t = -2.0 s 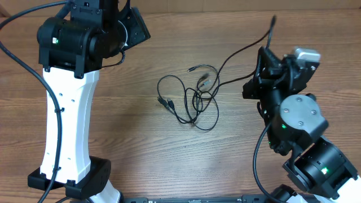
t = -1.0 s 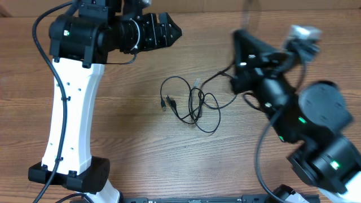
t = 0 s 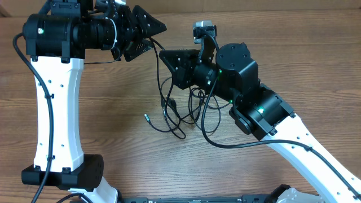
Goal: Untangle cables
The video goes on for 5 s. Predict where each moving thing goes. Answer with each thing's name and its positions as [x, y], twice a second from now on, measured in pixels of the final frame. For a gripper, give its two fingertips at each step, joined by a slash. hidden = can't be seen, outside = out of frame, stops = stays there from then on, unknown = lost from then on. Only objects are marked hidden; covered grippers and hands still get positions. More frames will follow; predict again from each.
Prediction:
black cable with silver plugs: [166, 99] [167, 98] [166, 93] [150, 69] [113, 51] [103, 56] [122, 42] [84, 50] [60, 63] [54, 63] [51, 61]
robot's left gripper: [154, 43]/[165, 27] [160, 39]/[164, 34] [162, 39]/[163, 38] [146, 22]/[146, 21] outside outside outside outside [29, 41]/[50, 24] [72, 64]/[92, 48] [99, 76]/[123, 62]
robot's right gripper: [163, 54]/[163, 54] [162, 55]/[162, 55] [160, 55]/[160, 55] [154, 73]/[179, 70] [189, 77]/[220, 80] [242, 66]/[272, 78] stops

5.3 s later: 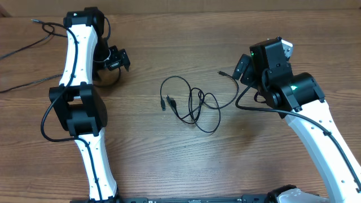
black cable with silver plugs: [50, 59] [50, 59] [49, 60] [52, 59] [59, 55] [59, 55] [59, 55] [59, 55] [60, 51] [63, 46] [68, 43]
robot's left gripper: [104, 80]/[128, 70] [106, 81]/[126, 81] [107, 81]/[116, 80] [106, 62]/[106, 62] [92, 18]/[102, 13] [18, 89]/[35, 67] [21, 101]/[34, 77] [31, 98]/[39, 74] [39, 86]/[42, 78] [30, 54]/[30, 53] [29, 64]/[50, 50]

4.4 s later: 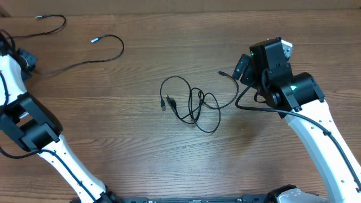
black cable with black plugs: [201, 101] [201, 101] [201, 101] [201, 101] [201, 101] [201, 101] [201, 101] [201, 101] [201, 101] [208, 94] [228, 77]
thin black USB cable: [191, 104] [191, 104] [191, 104] [191, 104] [191, 104] [191, 104] [191, 104] [191, 104] [191, 104] [194, 101] [202, 96]
robot's left gripper: [30, 66]/[30, 66] [25, 60]/[47, 47] [78, 49]/[90, 33] [126, 63]/[148, 54] [156, 71]/[180, 69] [172, 79]/[195, 82] [185, 90]/[208, 102] [188, 103]/[197, 110] [189, 106]/[197, 112] [194, 106]/[194, 106] [231, 69]/[231, 69]
robot's right gripper: [242, 66]/[272, 78] [242, 66]/[272, 78] [242, 66]/[272, 78] [242, 66]/[272, 78] [245, 65]/[273, 79] [283, 72]/[309, 92] stops

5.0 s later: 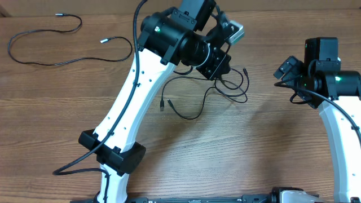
black cable with black plugs: [227, 78] [218, 63] [170, 48] [95, 65] [80, 69] [62, 89] [46, 108] [39, 121] [35, 131] stops
robot's left gripper: [228, 70]/[228, 71] [257, 35]/[257, 36] outside [111, 1]/[111, 1] [45, 13]/[45, 13] outside [10, 52]/[10, 52] outside [16, 97]/[26, 84] [10, 101]/[29, 78] [5, 97]/[27, 73]

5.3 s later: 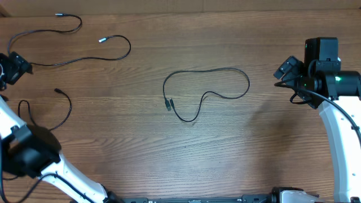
black cable with black plugs: [35, 132] [35, 132] [35, 132] [35, 132] [35, 132] [35, 132] [39, 121] [44, 107] [47, 102] [46, 98] [45, 98]
robot's left gripper: [10, 98]/[32, 73] [29, 106]/[51, 82] [43, 114]/[65, 93] [22, 110]/[48, 94] [10, 112]/[41, 103] [22, 120]/[49, 112] [32, 113]/[32, 113] [33, 105]/[33, 105] [32, 85]/[31, 85] [25, 87]/[25, 87] [18, 89]/[15, 85]

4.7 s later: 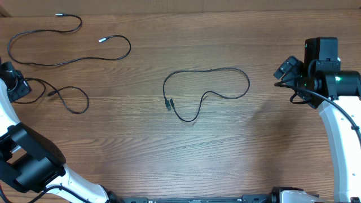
thin black USB cable: [204, 92] [204, 92] [204, 92] [204, 92] [204, 92] [204, 92] [204, 92] [203, 93] [196, 97] [181, 101] [170, 100]
robot's left gripper: [23, 85]/[22, 85] [21, 92]/[18, 86] [8, 88]/[13, 61] [89, 56]/[109, 40] [136, 54]/[163, 53] [162, 68]/[187, 70] [190, 80]/[212, 90] [198, 99]/[204, 102] [177, 113]/[177, 113] [142, 109]/[142, 109] [132, 102]/[155, 104]

